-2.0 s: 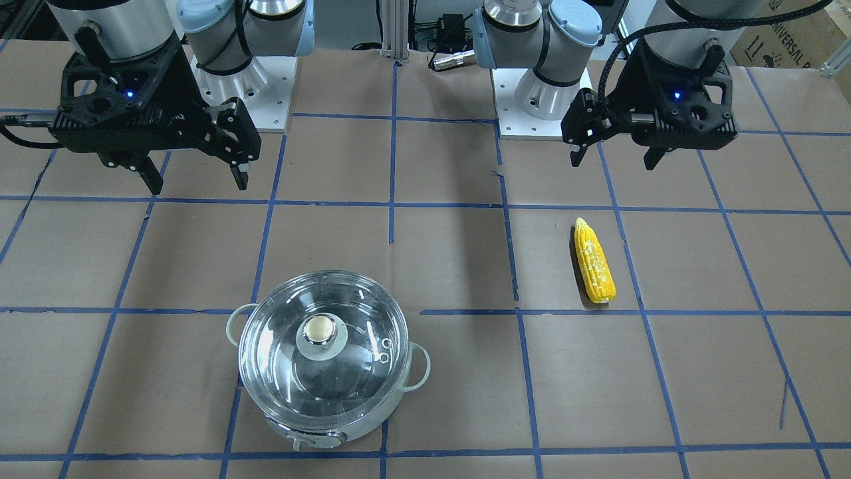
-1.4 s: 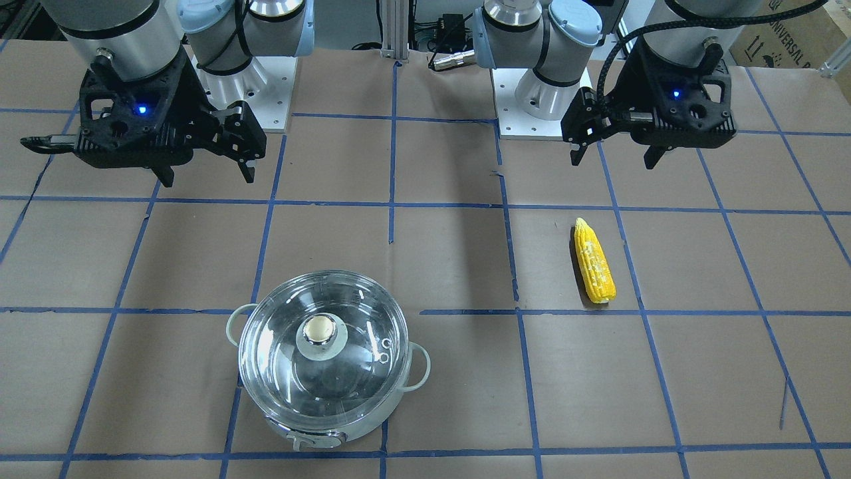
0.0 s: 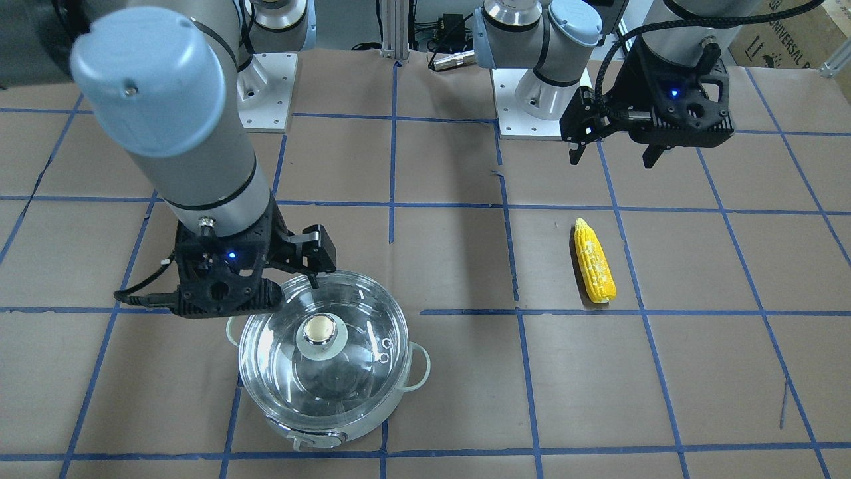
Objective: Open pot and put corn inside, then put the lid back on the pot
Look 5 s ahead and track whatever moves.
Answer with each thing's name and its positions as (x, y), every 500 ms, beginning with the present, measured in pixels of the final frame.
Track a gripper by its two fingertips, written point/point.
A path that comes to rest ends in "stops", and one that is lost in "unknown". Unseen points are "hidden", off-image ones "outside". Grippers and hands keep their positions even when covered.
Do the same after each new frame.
glass pot lid: (323, 347) (323, 347) (323, 347) (323, 347) (323, 347) (324, 347) (324, 346) (323, 346) (311, 350) (286, 335) (260, 321)
robot's right gripper: (311, 284)/(236, 289) (334, 334)/(264, 339) (337, 345)/(270, 351) (337, 347)/(272, 352) (346, 352)/(283, 358) (341, 351)/(278, 356) (336, 339)/(273, 344) (336, 340)/(275, 345) (327, 346)/(286, 349) (322, 346)/(288, 349) (295, 318)/(254, 321)

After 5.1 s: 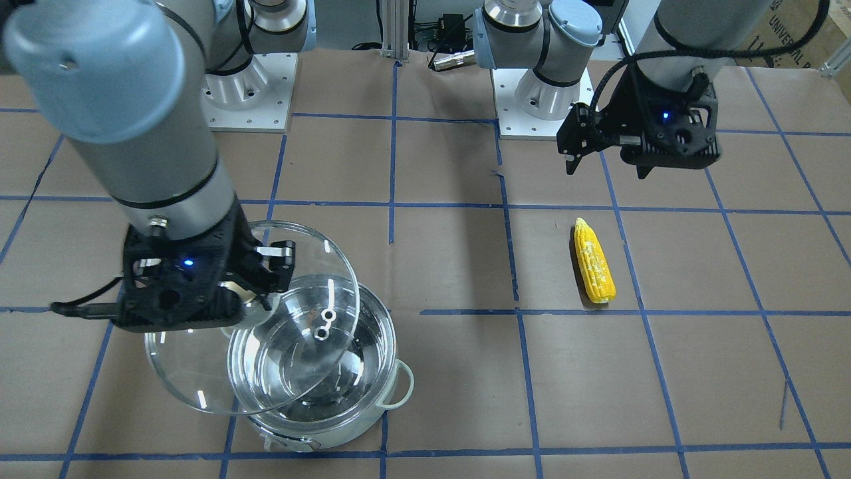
glass pot lid: (253, 317) (85, 298) (38, 312) (11, 331) (0, 343) (0, 348) (0, 350) (0, 353) (0, 357) (9, 364) (72, 379)
yellow corn cob: (593, 262) (593, 262) (592, 262) (591, 262) (590, 265) (554, 282) (469, 312) (387, 338) (332, 355) stops
robot's left gripper: (637, 175)/(572, 172) (636, 228)/(584, 226) (617, 254)/(572, 251) (613, 269)/(571, 264) (604, 273)/(584, 271) (589, 284)/(567, 280) (503, 316)/(483, 314) (386, 340)/(369, 340) (340, 355)/(323, 355) (362, 357)/(302, 357) (462, 340)/(397, 332)
robot's right gripper: (267, 308)/(223, 311) (91, 281)/(37, 285) outside outside outside outside outside outside outside outside (55, 374)/(6, 375)

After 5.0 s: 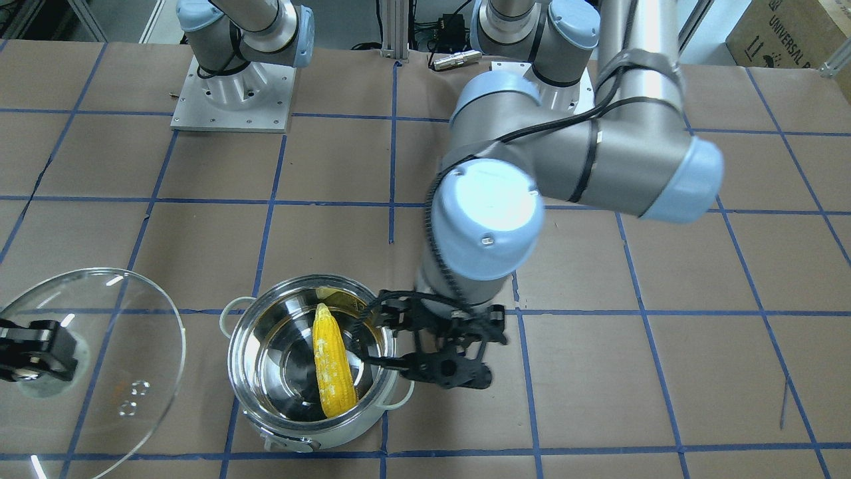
glass pot lid: (72, 379) (199, 386) (245, 380) (277, 371) (310, 362) (309, 357) (309, 353) stops
robot's left gripper: (462, 340)/(397, 332) (589, 230)/(526, 221) (624, 147)/(558, 143) (625, 170)/(557, 165) stops
robot's right gripper: (55, 374)/(6, 375) (204, 382)/(159, 383) (277, 376)/(236, 378) (298, 358)/(259, 359) (319, 355)/(283, 355) (323, 352)/(288, 352) (321, 350)/(286, 349) stops

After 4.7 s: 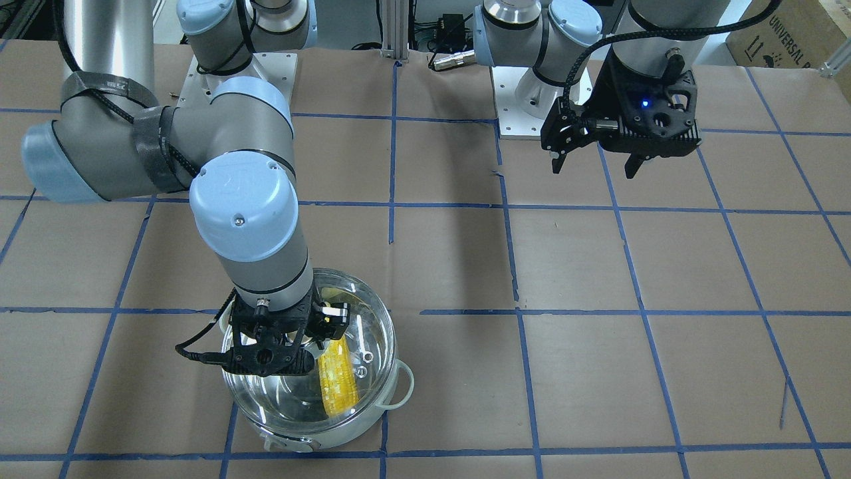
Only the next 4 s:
robot's right gripper: (319, 347)/(284, 346) (319, 347)/(285, 345) (327, 346)/(278, 344) (318, 350)/(266, 350) (252, 326)/(189, 331) (228, 228)/(158, 233) (240, 152)/(171, 156) (237, 143)/(168, 145) (229, 142)/(159, 143)

